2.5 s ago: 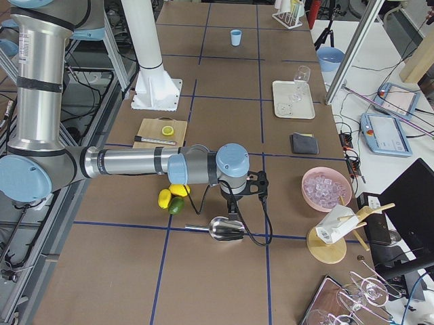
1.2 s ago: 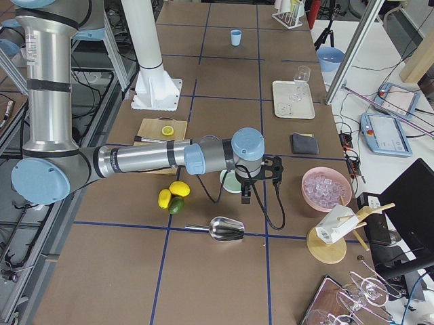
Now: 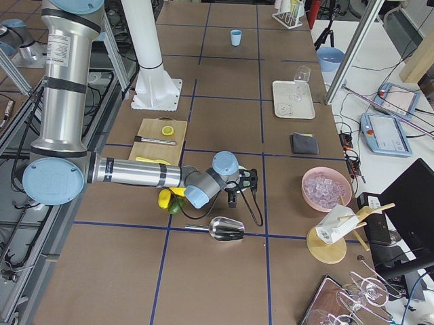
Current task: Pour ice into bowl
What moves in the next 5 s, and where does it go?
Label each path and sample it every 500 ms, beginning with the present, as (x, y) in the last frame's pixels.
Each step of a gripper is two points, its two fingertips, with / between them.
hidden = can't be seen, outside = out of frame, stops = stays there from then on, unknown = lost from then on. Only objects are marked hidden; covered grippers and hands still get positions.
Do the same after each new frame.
pale green bowl: (233, 180) (234, 179) (235, 176) (235, 170) (241, 147) (250, 120) (251, 99) (249, 95) (248, 92) stops
robot's left gripper: outside outside outside outside/(251, 3) (247, 7)/(244, 13) (238, 14)/(236, 20) (231, 25)/(230, 31) (229, 30)/(229, 37) (233, 33)/(233, 40) (236, 34)/(236, 41) (237, 38)/(237, 45)
robot's right gripper: (235, 183)/(234, 203) (234, 184)/(233, 202) (233, 189)/(233, 195) (232, 186)/(232, 187) (234, 164)/(233, 165) (244, 131)/(244, 132) (244, 107)/(244, 107) (245, 99)/(245, 100) (242, 98)/(242, 98) stops

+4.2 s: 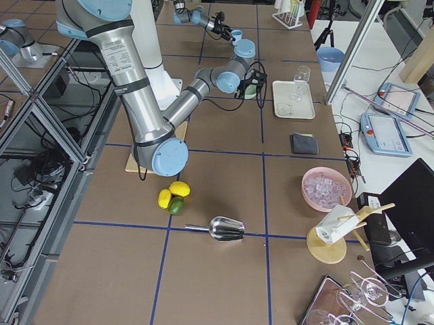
pale green bowl: (247, 90) (246, 90) (246, 90) (245, 89) (240, 83) (235, 76) stops
light blue cup: (236, 37) (237, 37) (238, 37) (239, 36) (243, 30) (247, 24) (248, 24) (249, 24) (246, 34) hidden hidden
robot's left gripper: (235, 34)/(235, 41) (236, 36)/(237, 43) (237, 39)/(237, 46) (239, 37)/(240, 42) (245, 29)/(245, 35) (249, 25)/(248, 31) (250, 24)/(249, 31) (251, 25)/(249, 33) (249, 33)/(247, 42) (242, 42)/(239, 52) (237, 49)/(233, 59)
robot's right gripper: (241, 97)/(241, 98) (240, 97)/(240, 98) (240, 97)/(240, 98) (240, 97)/(239, 98) (231, 93)/(231, 93) (229, 83)/(229, 84) (232, 81)/(232, 82) (233, 73)/(232, 79) (239, 70)/(236, 82) (239, 81)/(236, 95) (237, 85)/(235, 99)

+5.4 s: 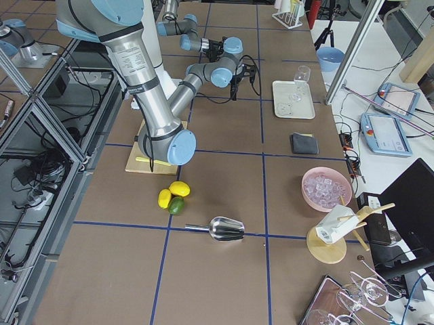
robot's left gripper: (237, 48)/(233, 57) (237, 48)/(233, 54) (237, 48)/(234, 53) (237, 49)/(234, 53) (238, 47)/(234, 52) (239, 42)/(235, 50) (239, 35)/(235, 45) (237, 32)/(233, 42) (237, 29)/(233, 39) stops

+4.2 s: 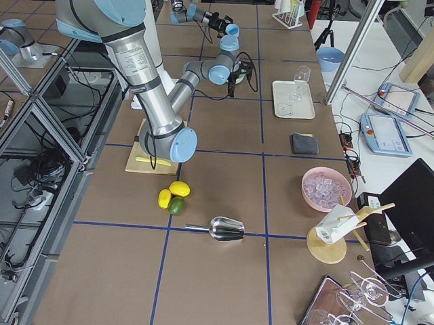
pale green bowl: (234, 75) (234, 75) (234, 75) (234, 75) (234, 75) (234, 75) (235, 73) (238, 67) (242, 65) (243, 68) (244, 72)
robot's right gripper: (234, 83)/(232, 96) (233, 82)/(231, 96) (234, 77)/(232, 89) (233, 73)/(231, 85) (233, 75)/(231, 86) (233, 78)/(232, 87) (232, 81)/(232, 82) (234, 74)/(234, 75) (240, 73)/(240, 74) (242, 79)/(242, 79) (242, 81)/(242, 82)

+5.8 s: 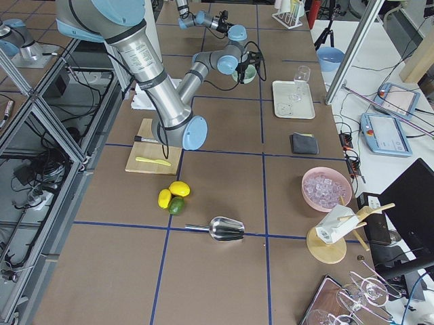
pale green bowl: (244, 74) (240, 78) (237, 83) (232, 110) (228, 137) (223, 163) (223, 168) (222, 172) (222, 176) stops
robot's left gripper: (240, 32)/(240, 39) (240, 25)/(239, 33) (246, 15)/(244, 23) (253, 6)/(251, 16) outside/(259, 11) outside/(263, 7) outside/(263, 8) outside/(263, 8) outside/(263, 3) outside outside
robot's right gripper: (242, 82)/(242, 83) (239, 86)/(239, 86) (235, 91)/(235, 92) (230, 112)/(230, 113) (227, 148)/(227, 148) (225, 176)/(225, 177) (226, 186)/(226, 188) (228, 182)/(229, 199) (232, 183)/(237, 202) (228, 184)/(234, 206) (227, 186)/(230, 210)

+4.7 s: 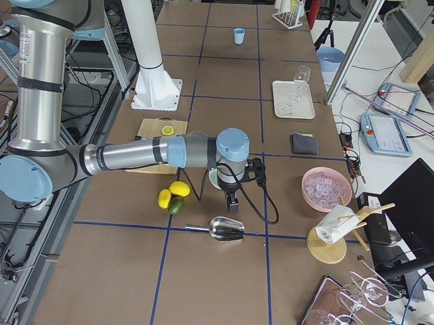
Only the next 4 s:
robot's right gripper: (226, 185)/(231, 208) (228, 186)/(230, 209) (227, 187)/(229, 210) (225, 190)/(227, 214) (226, 195)/(227, 219) (230, 204)/(231, 228) (231, 203)/(232, 228) (233, 202)/(235, 227) (238, 200)/(241, 225)

